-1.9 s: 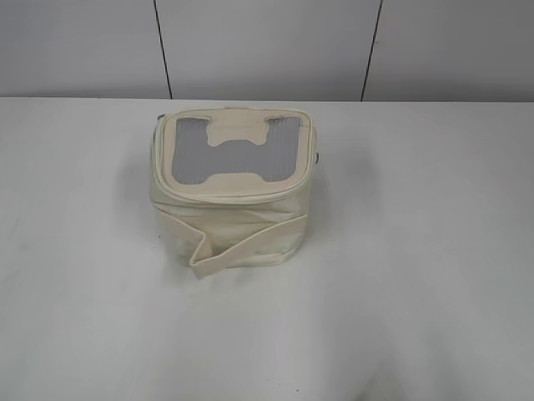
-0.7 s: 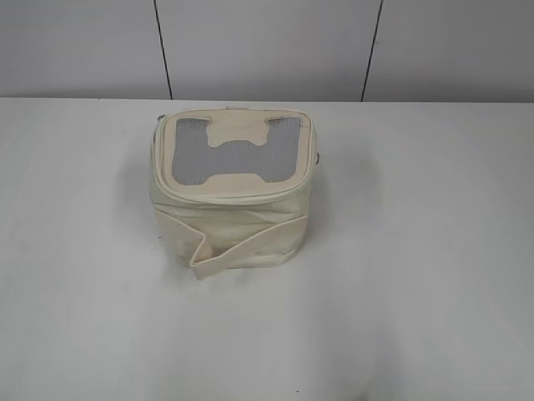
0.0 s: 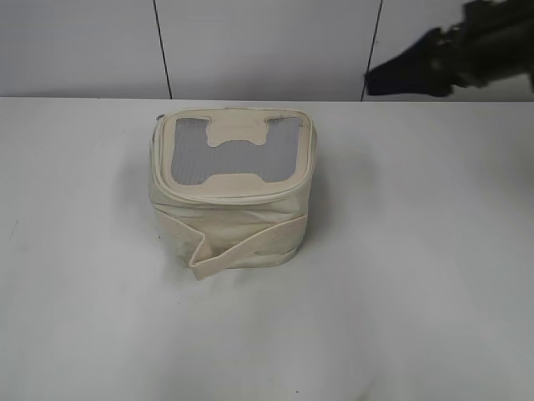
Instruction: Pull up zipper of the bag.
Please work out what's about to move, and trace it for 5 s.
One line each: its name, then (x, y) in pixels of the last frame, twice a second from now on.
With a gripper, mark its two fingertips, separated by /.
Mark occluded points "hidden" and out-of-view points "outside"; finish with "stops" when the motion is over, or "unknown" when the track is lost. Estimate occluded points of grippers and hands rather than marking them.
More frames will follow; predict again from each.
metal ring zipper pull: (157, 129) (157, 129) (156, 129) (156, 129) (156, 129) (156, 129) (156, 129) (157, 128) (154, 124) (143, 131) (144, 181)
robot's left gripper: outside outside outside (15, 10)/(27, 6) (33, 35)/(43, 30) (113, 128)/(126, 147) (139, 129)/(150, 147) (166, 132)/(172, 144) (164, 145)/(164, 145) (137, 147)/(137, 147) (107, 188)/(107, 188)
robot's right gripper: (358, 80)/(376, 73) (216, 81)/(229, 75) (203, 121)/(207, 119) (205, 123)/(207, 122) (206, 123)/(207, 123) (206, 123)/(207, 123) (206, 124)/(207, 123) (206, 124)/(207, 123) (206, 123)/(207, 122) stops

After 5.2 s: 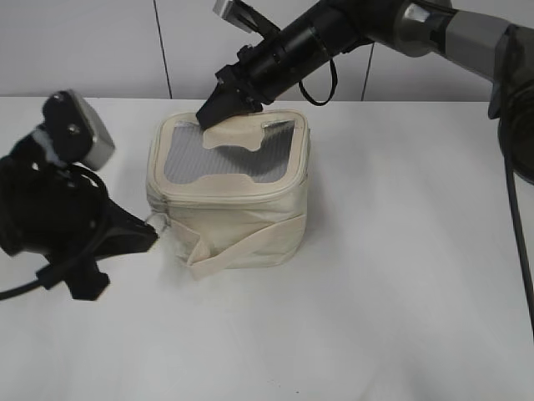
metal ring zipper pull: (158, 220) (213, 228) (211, 225) (211, 226) (211, 226) (213, 225) (214, 223) (215, 222) (216, 222) (212, 219) (198, 212)
metal ring zipper pull: hidden (314, 159) (315, 156) (315, 156) (314, 156) (314, 157) (314, 157) (314, 158) (314, 158) (295, 168) (239, 194)
robot's left gripper: (149, 239)/(149, 239) (219, 258)/(220, 259) (158, 189)/(180, 201) (208, 55)/(221, 60) (271, 91)/(278, 102) (266, 117)/(269, 121) (267, 119)/(268, 121) (267, 119)/(268, 120) stops
robot's right gripper: (204, 119)/(206, 119) (204, 120)/(208, 121) (280, 61)/(295, 67) (357, 110)/(368, 116) (355, 147)/(368, 145) (340, 156)/(353, 149) (309, 169)/(322, 161) (304, 162)/(318, 153) (297, 158)/(303, 155) (325, 180)/(326, 180) (271, 244)/(272, 244)

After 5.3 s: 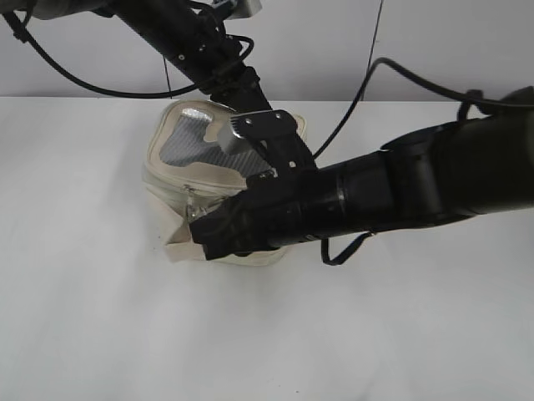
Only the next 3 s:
metal ring zipper pull: (190, 208) (202, 210) (209, 211) stops
metal ring zipper pull: (209, 208) (235, 211) (243, 211) stops
robot's left gripper: (267, 117)/(269, 118) (262, 76)/(273, 79) (198, 63)/(210, 65) outside outside stops
robot's right gripper: (191, 238)/(192, 238) (233, 262)/(264, 250) (404, 233)/(442, 221) outside stops

